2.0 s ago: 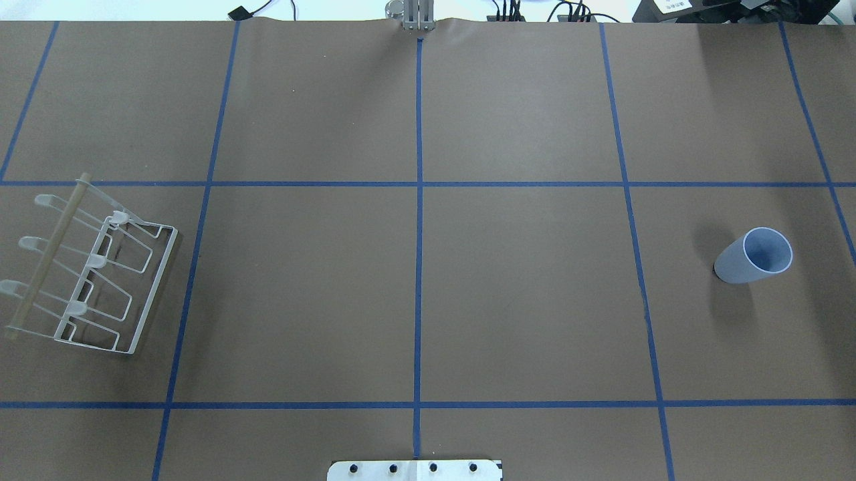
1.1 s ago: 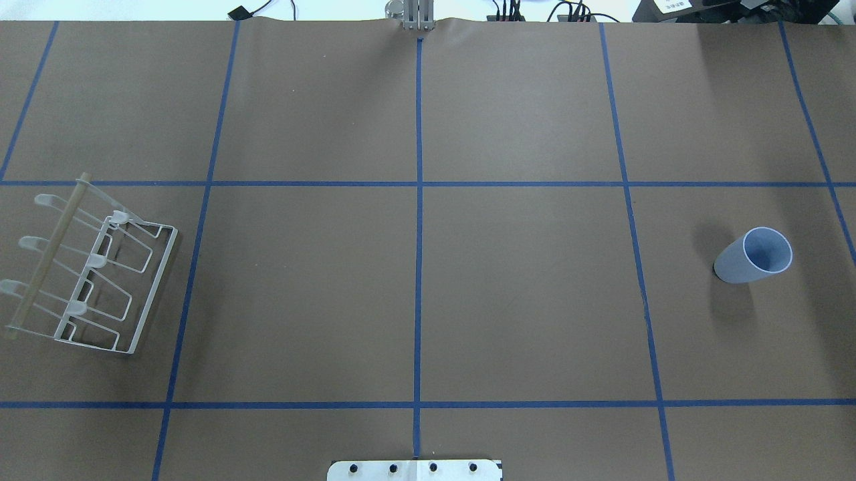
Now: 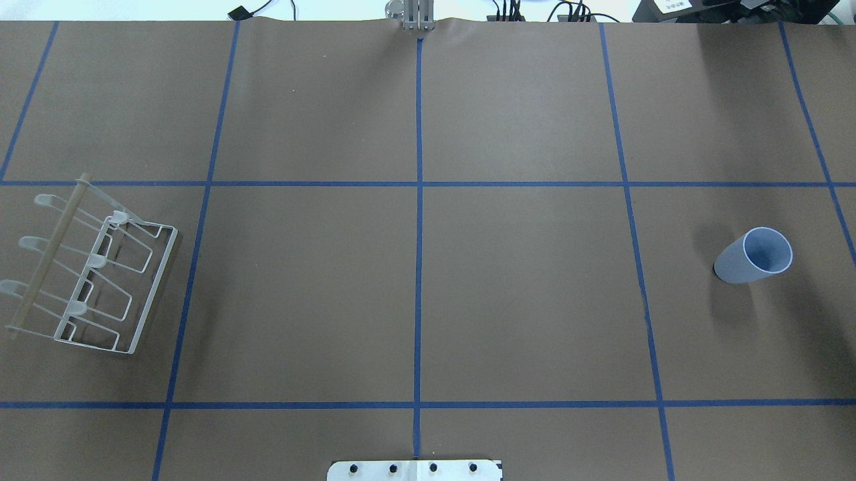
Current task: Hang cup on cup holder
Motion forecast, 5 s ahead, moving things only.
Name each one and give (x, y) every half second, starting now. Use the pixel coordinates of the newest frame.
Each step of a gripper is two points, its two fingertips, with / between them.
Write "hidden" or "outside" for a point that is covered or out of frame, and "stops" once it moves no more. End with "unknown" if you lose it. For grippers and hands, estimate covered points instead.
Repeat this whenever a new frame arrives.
light blue cup: (753, 255) (753, 255) (753, 255) (751, 255) (750, 255) (734, 245) (682, 207) (626, 186) (579, 195) (524, 226) (489, 231)
robot's left gripper: outside outside outside outside outside outside outside outside (58, 104)/(84, 85) (189, 98)/(202, 56) (299, 126)/(297, 63)
robot's right gripper: outside (826, 221)/outside (799, 240)/(831, 217) (784, 252)/(816, 231) (786, 249)/(793, 245) (770, 242)/(772, 241) (714, 197)/(715, 196) (670, 173)/(671, 173) (617, 194)/(618, 195) (559, 232)/(559, 233) (499, 250)/(499, 251)

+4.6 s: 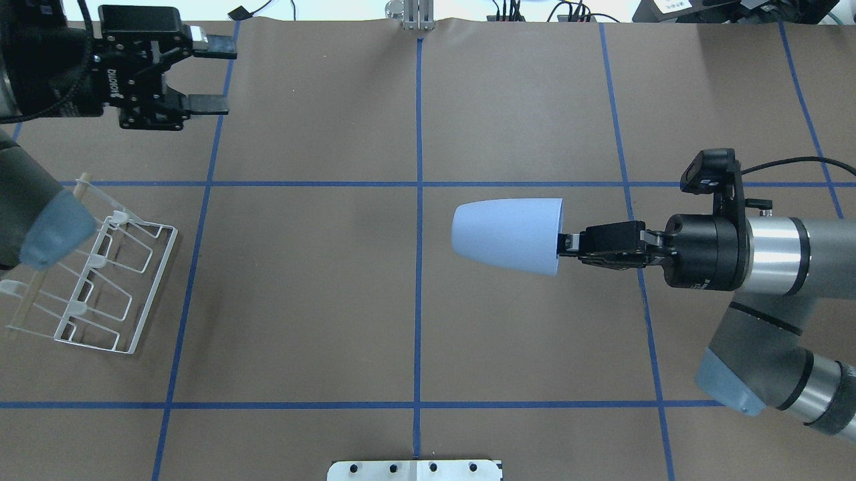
light blue cup: (510, 235) (482, 229) (455, 223) (434, 219) (434, 217) (432, 219) (431, 221) (433, 218) (434, 220) (393, 186) (335, 135)
robot's left gripper: (227, 101)/(234, 51) (312, 134)/(310, 70) (343, 158)/(341, 87) (366, 194)/(367, 122) (385, 226)/(389, 156) (396, 238)/(397, 166) (398, 239)/(399, 167) (399, 237)/(401, 175) (400, 234)/(403, 185) (372, 210)/(375, 162) (303, 143)/(313, 101)
robot's right gripper: (544, 241)/(544, 242) (488, 247)/(488, 248) (469, 238)/(469, 239) (465, 230)/(465, 231) (465, 228)/(465, 229) (463, 232)/(463, 232) (463, 233)/(462, 234) (463, 233)/(462, 235) (474, 223)/(467, 239) (503, 208)/(491, 233) (574, 107)/(581, 134)

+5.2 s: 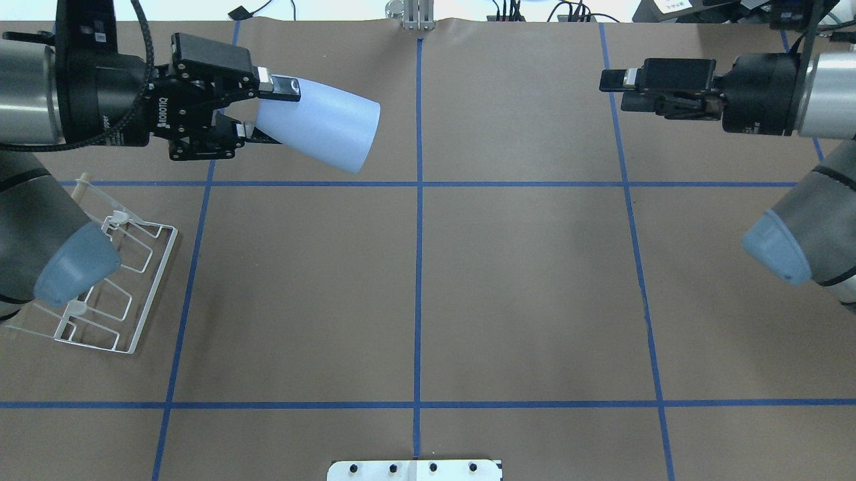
light blue cup: (320, 123) (250, 98) (190, 100) (129, 109) (100, 145) (102, 182) (104, 196) (108, 201) (114, 211) (121, 220) (128, 225)
robot's left gripper: (287, 131)/(300, 93) (219, 94)/(243, 69) (159, 85)/(192, 71) (91, 88)/(136, 84) (55, 121)/(104, 122) (62, 158)/(110, 161) (66, 171)/(114, 175) (70, 176)/(118, 180) (81, 187)/(127, 191) (87, 195)/(132, 199) (89, 200)/(134, 204)
robot's right gripper: (603, 81)/(623, 101) (671, 93)/(713, 95) (744, 111)/(795, 101) (817, 139)/outside (849, 163)/outside stops

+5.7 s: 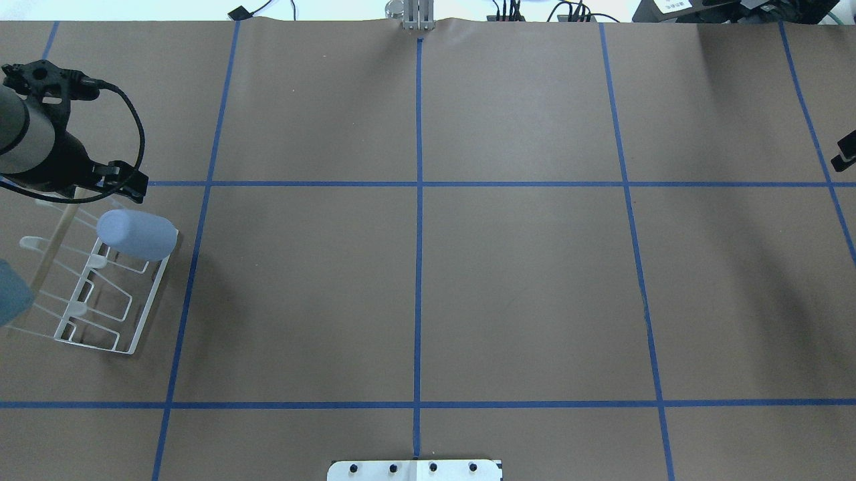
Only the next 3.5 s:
robot's left gripper: (79, 190)/(142, 196) (9, 142)/(75, 151) outside outside outside outside outside outside
robot's right gripper: (850, 167)/outside (853, 173)/outside outside outside outside outside stops

